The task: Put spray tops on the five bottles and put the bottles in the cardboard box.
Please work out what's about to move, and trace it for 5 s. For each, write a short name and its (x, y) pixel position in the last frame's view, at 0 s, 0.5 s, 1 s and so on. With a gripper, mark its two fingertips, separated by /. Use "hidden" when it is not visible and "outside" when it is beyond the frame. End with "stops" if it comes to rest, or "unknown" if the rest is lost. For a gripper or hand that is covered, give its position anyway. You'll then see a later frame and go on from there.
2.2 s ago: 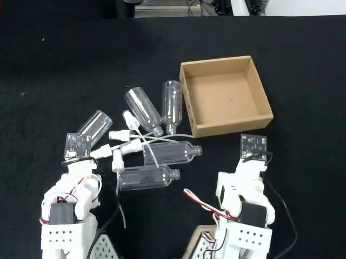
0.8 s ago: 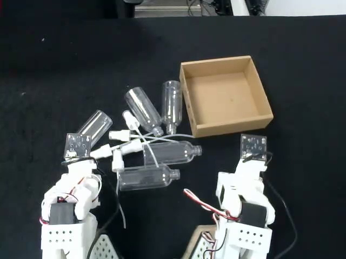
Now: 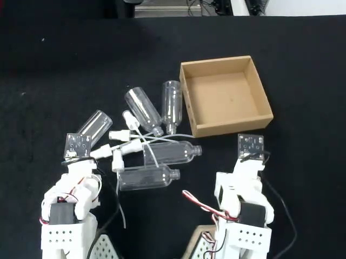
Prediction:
clear plastic bottle: (148, 178) (148, 178) (148, 178) (148, 178) (148, 178) (148, 178) (148, 177) (148, 177) (154, 175) (161, 173) (205, 161)
left gripper: (82, 174)/(88, 175) (82, 174)/(88, 175) (82, 174)/(88, 175) (74, 174)/(79, 174) (67, 174)/(73, 174) (63, 174)/(68, 173) (52, 168)/(57, 166) (55, 152)/(59, 149) stops
right gripper: (243, 173)/(249, 173) (244, 155)/(250, 155) (264, 111)/(272, 111) (209, 126)/(221, 116) (159, 146)/(173, 127) (134, 181)/(146, 157) (139, 187)/(148, 161) (142, 188)/(148, 165) (148, 186)/(156, 163) (154, 183)/(163, 162) (196, 169)/(212, 153)

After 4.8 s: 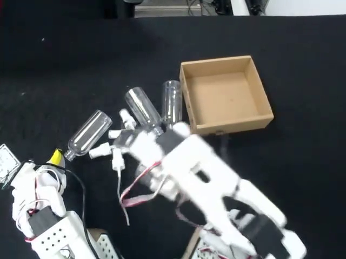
clear plastic bottle: (164, 172) (253, 156) (279, 176) (272, 174) (272, 174) (272, 174) (271, 173) (271, 175) (276, 186) stops
right gripper: (158, 182)/(167, 161) (242, 159)/(263, 150) (268, 172)/(290, 173) (262, 171)/(282, 171) (266, 176)/(276, 168) (270, 182)/(271, 165) (270, 185)/(266, 162) (267, 186)/(268, 165) (265, 189)/(284, 176) (265, 185)/(287, 173) (265, 188)/(287, 178)

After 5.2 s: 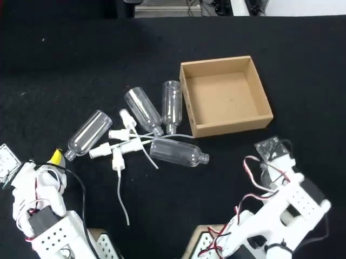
clear plastic bottle: (276, 188) (277, 187) (261, 156) (199, 133) (181, 131) (178, 134) (178, 135) stops
white spray top with tube: (119, 174) (119, 174) (119, 174) (119, 174) (119, 174) (119, 174) (119, 174) (118, 174) (111, 178) (102, 187) (99, 193)
left gripper: (55, 152)/(59, 149) (55, 152)/(59, 149) (70, 159)/(75, 157) (78, 162)/(82, 161) (85, 152)/(90, 151) (96, 152)/(111, 153) (106, 162)/(135, 166) (109, 161)/(135, 166) (106, 163)/(126, 170) (96, 170)/(120, 178) (90, 177)/(121, 186)
right gripper: (265, 192)/(286, 182) (267, 188)/(288, 186) (251, 166)/(275, 162) (189, 143)/(212, 134) (170, 140)/(194, 129) (166, 142)/(191, 132) (166, 143)/(191, 133) stops

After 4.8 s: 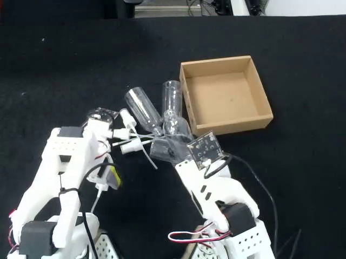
clear plastic bottle: (177, 137) (177, 137) (177, 137) (177, 132) (178, 115) stops
white spray top with tube: (99, 193) (99, 193) (89, 185) (99, 104) (114, 48) (134, 54) (159, 68) (173, 84) (172, 94) stops
left gripper: (90, 175)/(121, 186) (89, 179)/(122, 186) (88, 171)/(107, 173) (91, 84)/(104, 83) (99, 35)/(120, 32) (117, 44)/(141, 42) (149, 55)/(170, 58) (159, 57)/(185, 63) (143, 49)/(178, 56) (139, 45)/(174, 53) (139, 47)/(173, 57)
right gripper: (165, 145)/(190, 134) (165, 145)/(190, 134) (165, 145)/(190, 134) (165, 140)/(190, 129) (162, 121)/(191, 109) stops

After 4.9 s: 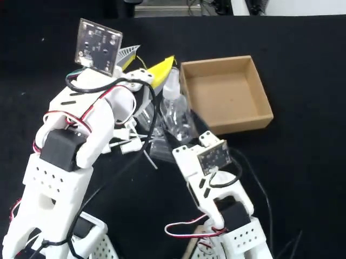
clear plastic bottle: (177, 116) (177, 117) (204, 111) (244, 103) (316, 95) (337, 97) (334, 107) (334, 120) (331, 133) (329, 138) (326, 143)
white spray top with tube: (172, 94) (171, 97) (202, 86) (250, 76) (329, 78) (344, 86) (344, 92) (344, 107) (344, 118) (343, 121) (331, 124)
left gripper: (140, 45)/(174, 56) (132, 52)/(167, 64) (109, 84)/(139, 90) (93, 112)/(118, 113) (98, 119)/(123, 121) stops
right gripper: (162, 122)/(190, 110) (162, 122)/(190, 110) (187, 112)/(217, 104) (225, 100)/(259, 101) (295, 89)/(331, 105) (319, 92)/(345, 111) (317, 104)/(345, 121) (318, 117)/(345, 138) (316, 128)/(344, 152) (315, 131)/(345, 155) (312, 137)/(344, 161)

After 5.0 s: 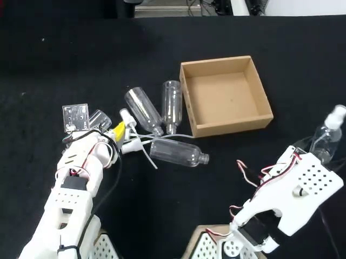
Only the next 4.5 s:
clear plastic bottle: (326, 143) (317, 124) (312, 124) (312, 124) (312, 124) (312, 124) (312, 124) hidden hidden hidden
white spray top with tube: (331, 124) (297, 103) (287, 100) (287, 99) (287, 99) (287, 99) (287, 99) (287, 99) (284, 100) (282, 100)
right gripper: (312, 137)/(344, 161) (314, 137)/(329, 148) (307, 136)/(329, 145) (305, 129)/(328, 135) (302, 126)/(326, 125) (298, 124)/(324, 116) (298, 122)/(323, 110) (300, 126)/(322, 112) (302, 128)/(321, 114) (310, 129)/(327, 115)

